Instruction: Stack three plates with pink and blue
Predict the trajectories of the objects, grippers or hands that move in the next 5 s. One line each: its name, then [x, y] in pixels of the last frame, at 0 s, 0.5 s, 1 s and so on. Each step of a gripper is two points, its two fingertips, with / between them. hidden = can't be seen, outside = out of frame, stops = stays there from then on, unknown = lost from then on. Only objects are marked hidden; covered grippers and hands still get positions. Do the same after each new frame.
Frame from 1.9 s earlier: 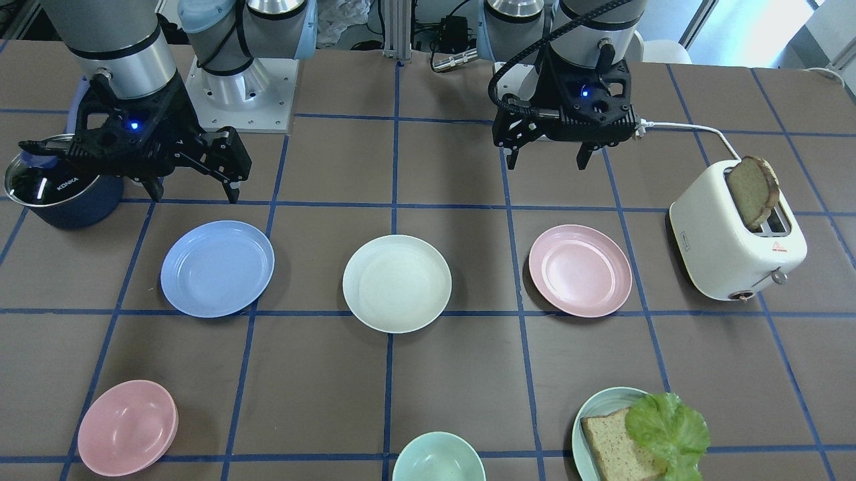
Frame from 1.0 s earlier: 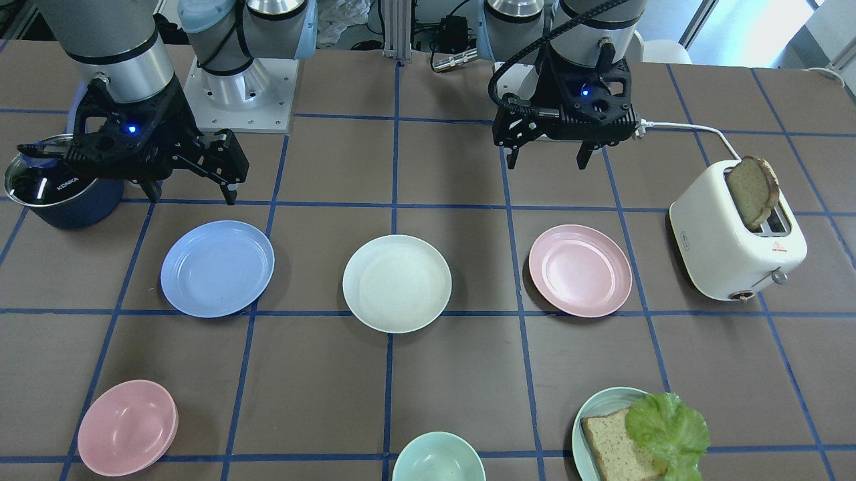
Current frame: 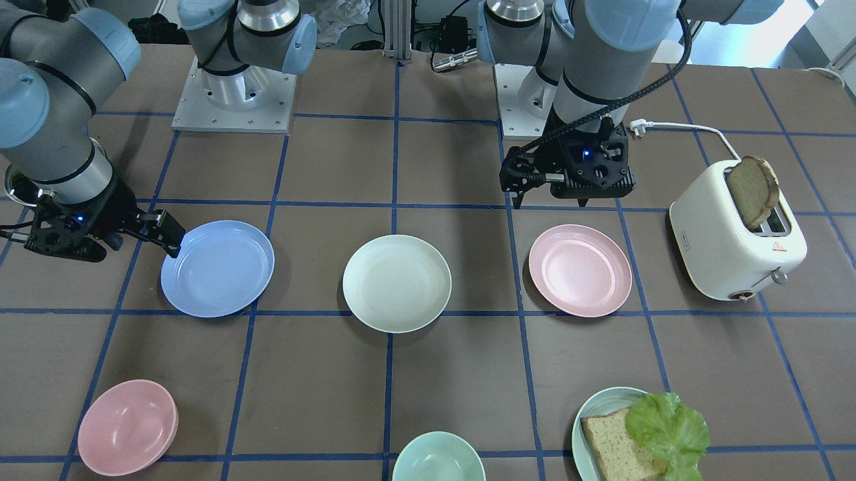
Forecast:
pink plate: [580, 270] [580, 270] [580, 270] [580, 270] [580, 270] [580, 270] [581, 271] [583, 273] [585, 276] [591, 281] [597, 287]
robot's left gripper: [576, 203]/[518, 205] [568, 240]/[521, 243] [566, 262]/[525, 266] [558, 278]/[527, 281] [557, 275]/[528, 279] [553, 276]/[528, 279] [550, 277]/[527, 280] [545, 278]/[528, 281] [538, 280]/[536, 281] [544, 283]/[542, 284] [550, 284]/[548, 285]
robot's right gripper: [178, 252]/[125, 245] [168, 271]/[119, 264] [180, 278]/[137, 272] [182, 278]/[152, 274] [172, 277]/[165, 276] [173, 272]/[170, 272] [170, 270]/[167, 270] [167, 271]/[164, 270] [159, 270]/[156, 270] [156, 269]/[154, 269] [151, 271]/[148, 271]

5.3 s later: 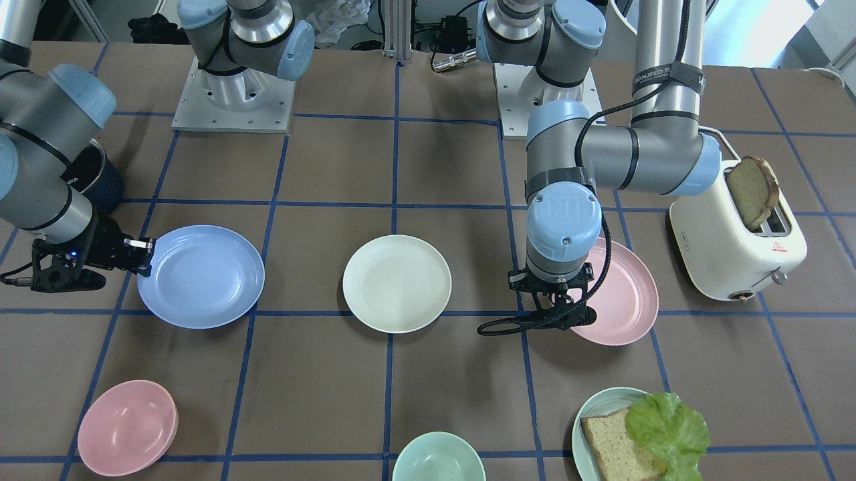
pink plate: [602, 291] [568, 302] [513, 296] [455, 289] [417, 283] [408, 280] [404, 280] stops
robot's left gripper: [544, 292]/[542, 293] [502, 304]/[500, 304] [444, 291]/[442, 291] [394, 290]/[392, 291] [360, 294]/[358, 295] [359, 289]/[357, 289] [353, 287]/[351, 287] [351, 291]/[349, 292] [352, 292]/[350, 293] [359, 288]/[343, 294] [376, 271]/[328, 288]

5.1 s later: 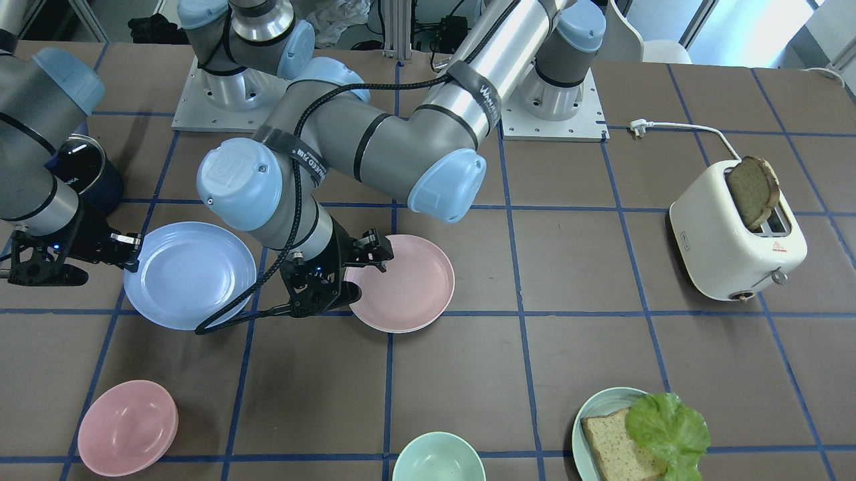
blue plate: [190, 275] [234, 271] [278, 267] [316, 264] [349, 264] [381, 263] [399, 267] [404, 273] [405, 278] stops
robot's left gripper: [381, 269]/[331, 286] [436, 264]/[375, 276] [512, 254]/[451, 258] [550, 213]/[498, 217] [556, 183]/[505, 187] [535, 175]/[483, 176] [529, 163]/[470, 162] [541, 162]/[480, 162] [550, 162]/[489, 163] stops
robot's right gripper: [136, 268]/[133, 268] [163, 260]/[161, 259] [227, 255]/[225, 255] [285, 246]/[282, 246] [328, 249]/[325, 249] [344, 253]/[342, 253] [358, 258]/[356, 258] [361, 262]/[356, 262] [358, 266]/[344, 266] [329, 274]/[299, 275] [310, 255]/[263, 255]

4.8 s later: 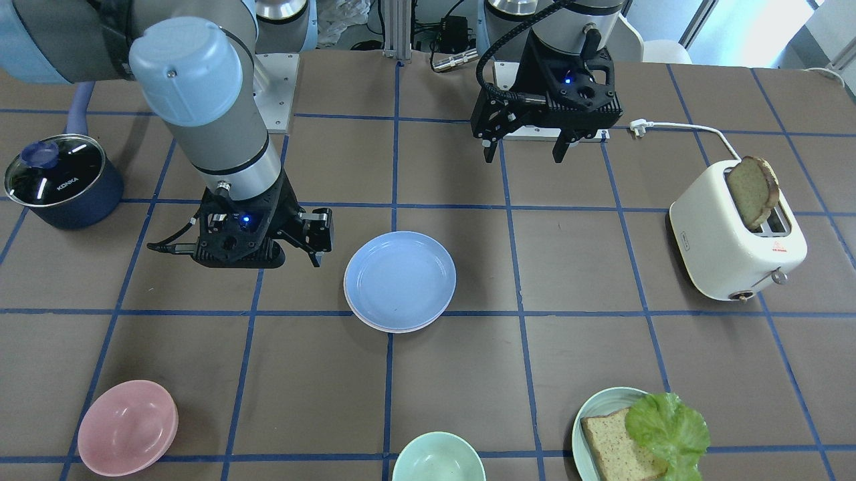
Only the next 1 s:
robot's left gripper: [553, 159]/[490, 159] [565, 158]/[501, 160] [576, 155]/[513, 160]
robot's right gripper: [318, 263]/[275, 263] [269, 237]/[218, 239] [227, 201]/[171, 203]

